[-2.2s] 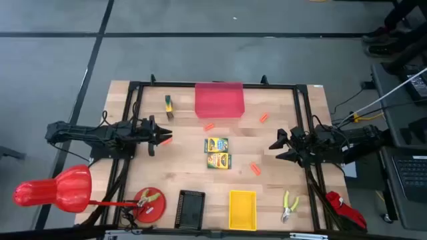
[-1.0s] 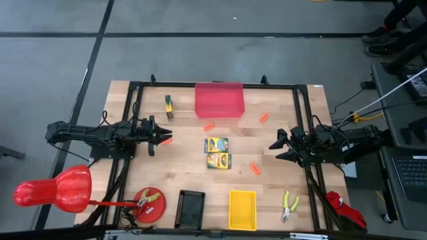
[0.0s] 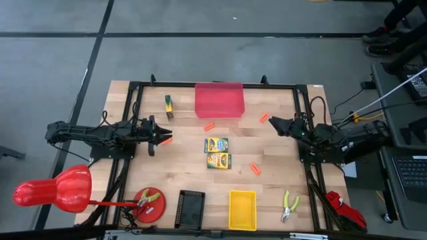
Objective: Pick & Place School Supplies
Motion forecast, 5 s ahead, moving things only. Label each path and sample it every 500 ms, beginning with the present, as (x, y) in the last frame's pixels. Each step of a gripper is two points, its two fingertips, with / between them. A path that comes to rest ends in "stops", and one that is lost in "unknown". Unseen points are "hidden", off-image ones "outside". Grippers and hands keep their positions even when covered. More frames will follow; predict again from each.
robot's left gripper: (173, 133)/(173, 136) (170, 124)/(170, 126) (158, 113)/(157, 115) (149, 98)/(152, 100) (160, 116)/(163, 117) (166, 106)/(172, 106) (167, 103)/(174, 103) (167, 104)/(175, 103) (161, 104)/(170, 104) (165, 104)/(173, 104) (167, 101)/(173, 102)
robot's right gripper: (272, 117)/(269, 119) (282, 105)/(276, 103) (288, 95)/(283, 88) (274, 98)/(279, 94) (269, 103)/(275, 99) (274, 103)/(278, 99) (279, 101)/(282, 96) (285, 98)/(286, 92) stops

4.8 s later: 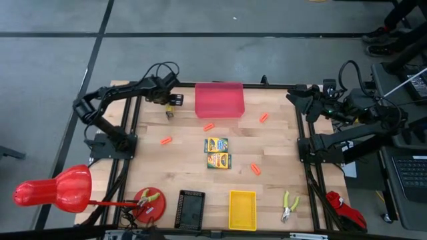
yellow and green crayon box: (169, 107) (169, 107) (170, 105) (181, 95) (202, 88) (204, 92) (205, 95) stops
robot's left gripper: (165, 102)/(172, 103) (167, 102)/(172, 103) (169, 101)/(171, 102) (180, 89)/(183, 89) (203, 84)/(205, 84) (204, 90)/(207, 90) (200, 90)/(207, 89) (204, 108)/(208, 112) (190, 134)/(196, 140) (195, 144)/(201, 146) (194, 129)/(199, 132)
robot's right gripper: (286, 96)/(287, 90) (286, 97)/(287, 91) (286, 96)/(287, 91) (287, 95)/(287, 90) (287, 95)/(287, 90) (286, 96)/(287, 90) (286, 96)/(287, 91) (276, 105)/(278, 100) (264, 130)/(271, 125) (254, 140)/(261, 135) (232, 147)/(238, 145)

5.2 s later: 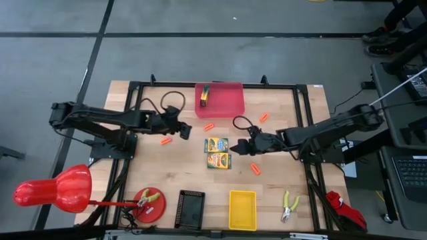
yellow and blue crayon box: (216, 145) (216, 145) (216, 145) (216, 145) (216, 145) (216, 145) (217, 145) (217, 145) (222, 144) (232, 143) (232, 143)
robot's left gripper: (186, 125)/(192, 127) (178, 122)/(184, 125) (177, 122)/(183, 125) (177, 122)/(183, 125) (178, 123)/(184, 126) (180, 123)/(186, 127) (180, 123)/(186, 127) (180, 123)/(186, 127) (180, 124)/(186, 128) (182, 127)/(187, 131) (189, 132)/(194, 136)
robot's right gripper: (230, 148)/(236, 149) (221, 147)/(228, 148) (220, 143)/(226, 144) (222, 145)/(227, 145) (226, 146)/(231, 146) (228, 145)/(232, 145) (227, 144)/(232, 144) (228, 147)/(232, 147) (233, 147)/(238, 147) (238, 144)/(243, 144) (244, 139)/(249, 138)

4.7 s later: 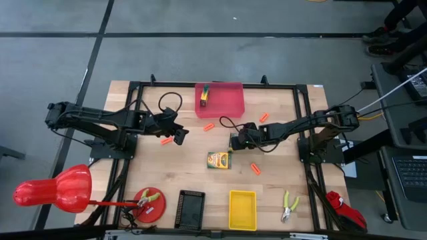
yellow and blue crayon box: (232, 143) (232, 143) (232, 143) (232, 143) (232, 143) (232, 143) (233, 139) (234, 135) (244, 109) (235, 90) (228, 93)
robot's left gripper: (184, 127)/(189, 132) (195, 135)/(200, 139) (209, 128)/(216, 131) (220, 134)/(229, 137) (224, 136)/(233, 138) (224, 137)/(231, 138) (228, 136)/(229, 137) (234, 131)/(234, 131) (242, 105)/(242, 105) (232, 83)/(232, 83) (226, 90)/(226, 90)
robot's right gripper: (238, 144)/(243, 143) (250, 135)/(255, 134) (257, 135)/(262, 134) stops

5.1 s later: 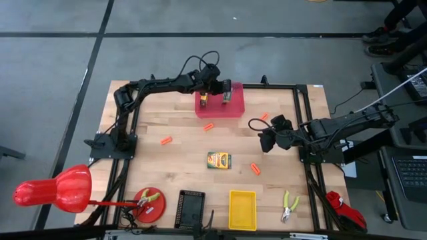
yellow and blue crayon box: (228, 94) (225, 98) (223, 101) (221, 104) stops
robot's left gripper: (226, 90)/(226, 90) (222, 88)/(222, 88) (218, 97)/(218, 97) (213, 106)/(216, 107) (219, 97)/(224, 99) (221, 95)/(224, 96) (218, 91)/(221, 92) (191, 78)/(196, 79) (177, 75)/(181, 77) (169, 71)/(174, 73) (170, 75)/(175, 77)
robot's right gripper: (258, 134)/(263, 132) (258, 134)/(262, 132) (258, 134)/(262, 132) (257, 134)/(262, 131) (257, 134)/(262, 131) (257, 133)/(261, 131) (247, 127)/(251, 125) (236, 111)/(240, 110) (231, 99)/(234, 97) (228, 98)/(230, 98) (226, 99)/(227, 99)

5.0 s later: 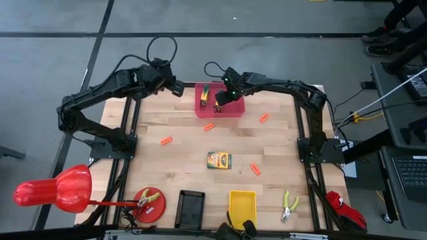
robot's left gripper: (170, 75)/(175, 77) (167, 74)/(172, 76) (165, 74)/(170, 77) (164, 90)/(169, 93) (178, 139)/(180, 144) (189, 152)/(191, 154) (197, 154)/(199, 155) (205, 158)/(208, 159) (203, 156)/(206, 157) stops
robot's right gripper: (226, 99)/(227, 99) (226, 102)/(226, 101) (221, 103)/(221, 103) (212, 107)/(213, 107) (234, 150)/(236, 146) (231, 165)/(234, 163) (229, 161)/(232, 159) (236, 162)/(239, 161) (241, 170)/(243, 169) (245, 169)/(247, 167) (245, 168)/(247, 166)

